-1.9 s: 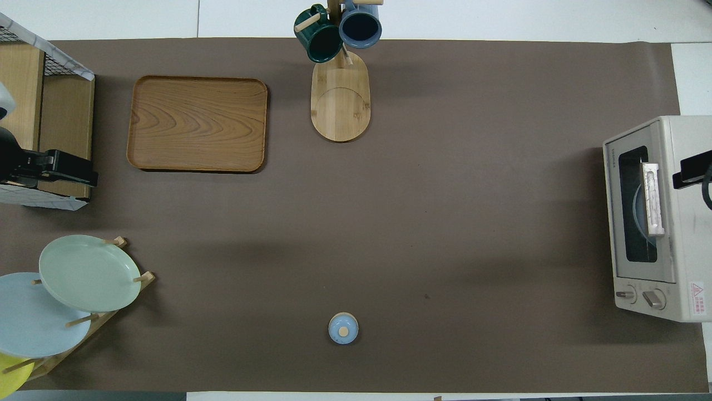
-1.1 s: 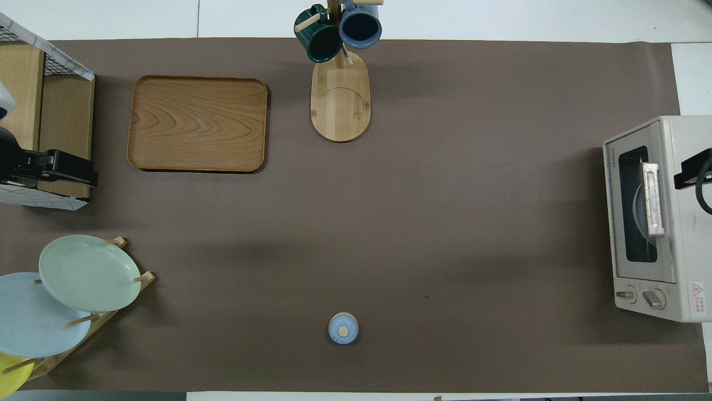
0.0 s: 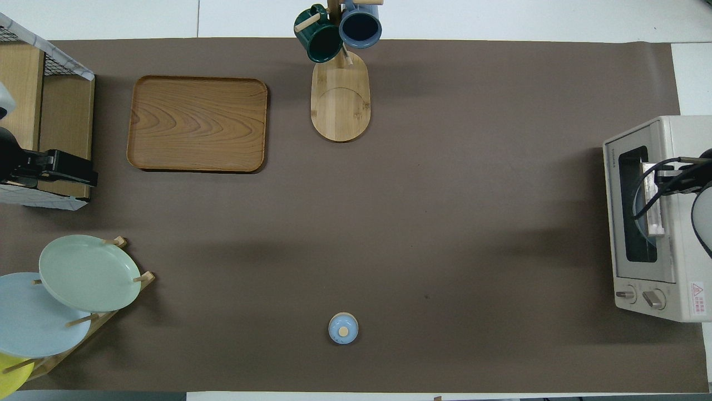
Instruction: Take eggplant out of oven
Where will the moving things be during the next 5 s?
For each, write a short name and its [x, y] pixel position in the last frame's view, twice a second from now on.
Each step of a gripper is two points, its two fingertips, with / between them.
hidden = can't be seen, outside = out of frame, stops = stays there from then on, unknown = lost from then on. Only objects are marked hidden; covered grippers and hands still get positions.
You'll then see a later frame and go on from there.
toaster oven door: [640, 203] [640, 203] [637, 203] [615, 203] [594, 206] [583, 208] [577, 209] stops
light blue plate: [669, 207] [669, 207] [669, 207] hidden hidden hidden hidden hidden hidden [634, 200] [630, 199]
robot's right gripper: [665, 189]/[665, 189] [656, 190]/[656, 190] [647, 193]/[646, 193] [614, 191]/[614, 191] [561, 189]/[561, 189] [540, 190]/[539, 190] [536, 186]/[536, 186] [536, 187]/[534, 187] [589, 198]/[561, 194] [599, 207]/[574, 206] [586, 209]/[583, 209]

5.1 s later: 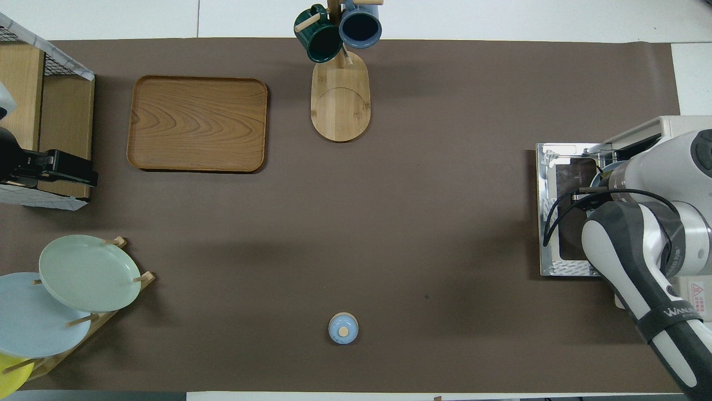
light blue plate: [629, 198] hidden [428, 185] [357, 194] stops
dark purple eggplant: hidden hidden [434, 190] hidden hidden [354, 199] stops
robot's left gripper: [90, 178]/[32, 178] [90, 178]/[32, 178] [90, 178]/[32, 178] [90, 178]/[32, 178] [90, 178]/[32, 178] [90, 178]/[32, 178] [111, 179]/[53, 176] [228, 185]/[177, 173] [321, 196]/[279, 184] [358, 204]/[319, 193] [379, 219]/[341, 209]
robot's right gripper: [587, 207]/[585, 207] [524, 183]/[523, 183] [390, 173]/[389, 172] [318, 180]/[317, 180] [323, 181]/[319, 179] [377, 163]/[364, 157] [490, 163]/[490, 163] [511, 199]/[511, 198] [526, 210]/[526, 210] [536, 207]/[535, 207] [551, 199]/[550, 199]

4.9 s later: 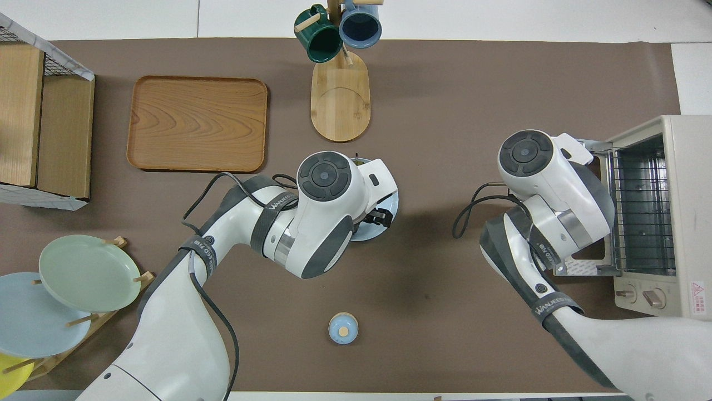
toaster oven door: [584, 207] [606, 204] [640, 203] stops
dark purple eggplant: [354, 199] [354, 199] [354, 199] [334, 180] [246, 126] [173, 108] [184, 100] [200, 101] [219, 96] [218, 97] [213, 98]
robot's left gripper: [377, 216]/[339, 205] [376, 220]/[339, 210] [367, 220]/[345, 214] [358, 201]/[341, 199] [261, 144]/[243, 146] [188, 125]/[171, 127] [195, 119]/[179, 119] [199, 114]/[164, 115] [146, 107]/[101, 110] [78, 145]/[20, 148] [84, 184]/[26, 188]
robot's right gripper: [545, 201]/[545, 201] [586, 195]/[586, 195] [650, 191]/[649, 191] [666, 187]/[660, 187] [681, 211]/[634, 208] [686, 202]/[625, 200] [690, 192]/[628, 191] [694, 191]/[631, 192] [703, 190]/[639, 189] outside/[651, 185] outside/[653, 183]

